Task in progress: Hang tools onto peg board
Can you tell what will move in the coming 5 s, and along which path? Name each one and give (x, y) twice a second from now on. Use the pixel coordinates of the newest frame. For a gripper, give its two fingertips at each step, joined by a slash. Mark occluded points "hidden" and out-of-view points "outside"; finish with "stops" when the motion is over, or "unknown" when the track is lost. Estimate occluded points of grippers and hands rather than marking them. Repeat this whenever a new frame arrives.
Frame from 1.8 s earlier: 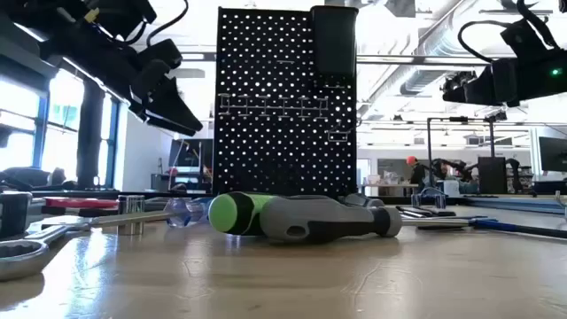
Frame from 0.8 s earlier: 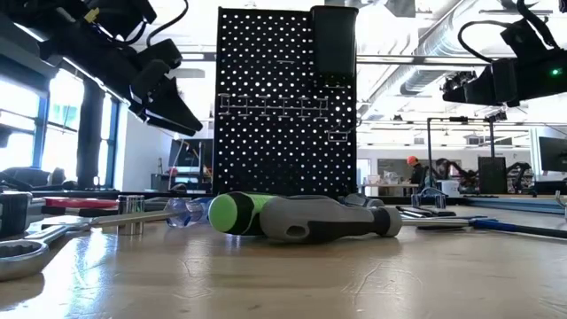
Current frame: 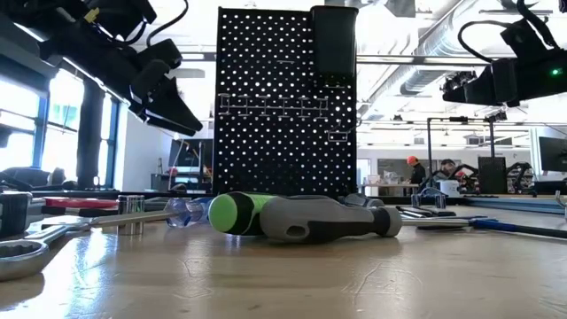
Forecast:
robot's left gripper: (196, 125)/(202, 119) (195, 125)/(202, 119) (196, 125)/(202, 119) (195, 125)/(202, 119) (215, 93)/(221, 85) outside (219, 41)/(230, 30) (157, 125)/(178, 118) (205, 158)/(228, 145) (257, 185)/(271, 189) (273, 190)/(286, 197)

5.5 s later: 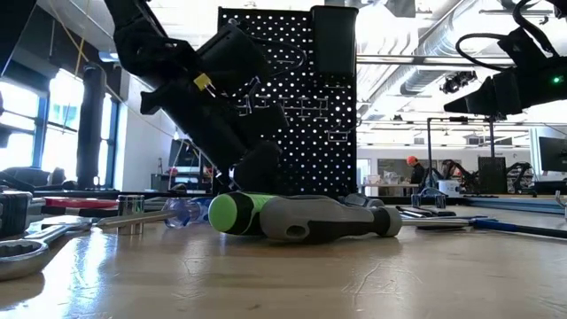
small chrome socket: hidden (282, 185) (296, 120) hidden hidden hidden hidden hidden hidden hidden hidden
robot's left gripper: (284, 201)/(291, 204) (287, 201)/(289, 202) (308, 112)/(309, 111) outside outside outside (319, 6)/(323, 5) (322, 3)/(327, 2) outside outside outside

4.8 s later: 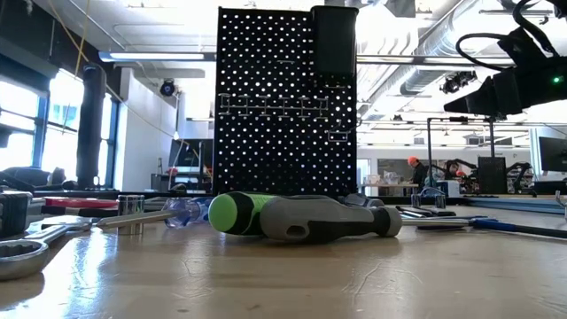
robot's left gripper: outside (262, 47)/(265, 43) (239, 137)/(239, 132) (236, 170)/(236, 166) (247, 138)/(247, 136) (220, 99)/(219, 95) (205, 100)/(203, 96) (209, 94)/(207, 90) (210, 93)/(208, 90) (211, 93)/(209, 90) (214, 90)/(213, 88)
robot's right gripper: (444, 107)/(450, 106) (449, 63)/(441, 71) outside/(461, 9) (440, 80)/(427, 94) (385, 108)/(378, 117) (318, 170)/(315, 171) (300, 199)/(298, 198) (294, 213)/(292, 211) (297, 214)/(296, 214) (294, 102)/(293, 103) (311, 3)/(312, 4)

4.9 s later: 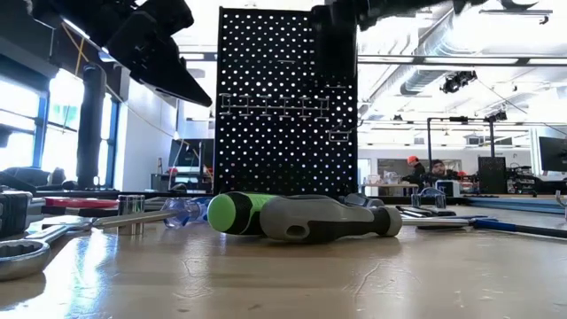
robot's left gripper: (213, 93)/(211, 90) (215, 90)/(213, 87) (216, 88)/(215, 85) (217, 88)/(217, 85) (218, 89)/(217, 86) (218, 90)/(218, 87) (219, 90)/(218, 88) (221, 89)/(220, 86) (224, 84)/(224, 81) stops
robot's right gripper: (311, 18)/(311, 19) outside (326, 12)/(328, 12) (323, 14)/(326, 16) outside/(337, 3) (385, 4)/(389, 9) (418, 96)/(424, 98) (436, 169)/(446, 169) (441, 192)/(451, 193) (435, 191)/(445, 192) (429, 199)/(439, 200)

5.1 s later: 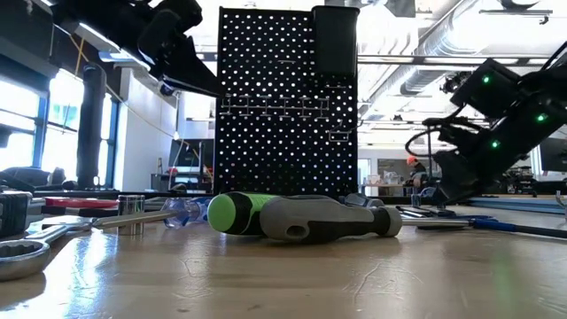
chrome socket: (440, 201) hidden hidden hidden hidden hidden hidden hidden (407, 203) stops
chrome socket: (416, 200) (416, 200) (416, 200) (416, 200) (416, 200) (411, 201) (401, 202) (386, 195) (371, 189) (358, 165) (351, 94)
robot's left gripper: (227, 85)/(227, 82) (226, 85)/(227, 82) (226, 85)/(227, 82) (230, 85)/(232, 82) (235, 80)/(237, 77) (235, 81)/(237, 78) (235, 81)/(236, 78) (235, 81)/(237, 77) (235, 81)/(237, 78) (256, 100)/(259, 98) (278, 100)/(282, 98)
robot's right gripper: (431, 204)/(440, 204) (429, 204)/(429, 204) (428, 209)/(428, 209) (416, 194)/(429, 197) (404, 200)/(419, 203) (407, 211)/(412, 211) (400, 214)/(404, 215) (381, 202)/(384, 203) (365, 187)/(368, 189) (347, 160)/(348, 163) (344, 85)/(343, 90)

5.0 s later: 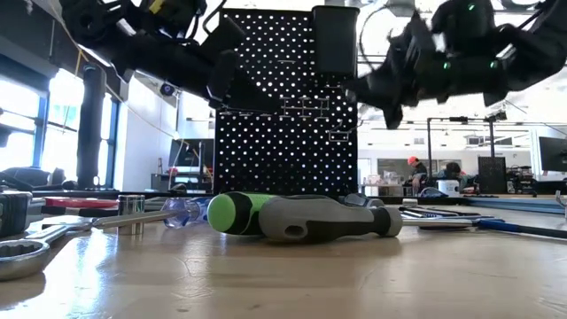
chrome socket: (351, 94) (346, 27) hidden hidden hidden hidden hidden hidden hidden hidden hidden
robot's right gripper: (344, 85)/(343, 90) outside outside outside (327, 9)/(329, 12) (327, 6)/(332, 12) outside (394, 102)/(400, 101) (399, 156)/(405, 156) (405, 185)/(411, 185) (402, 200)/(409, 200)

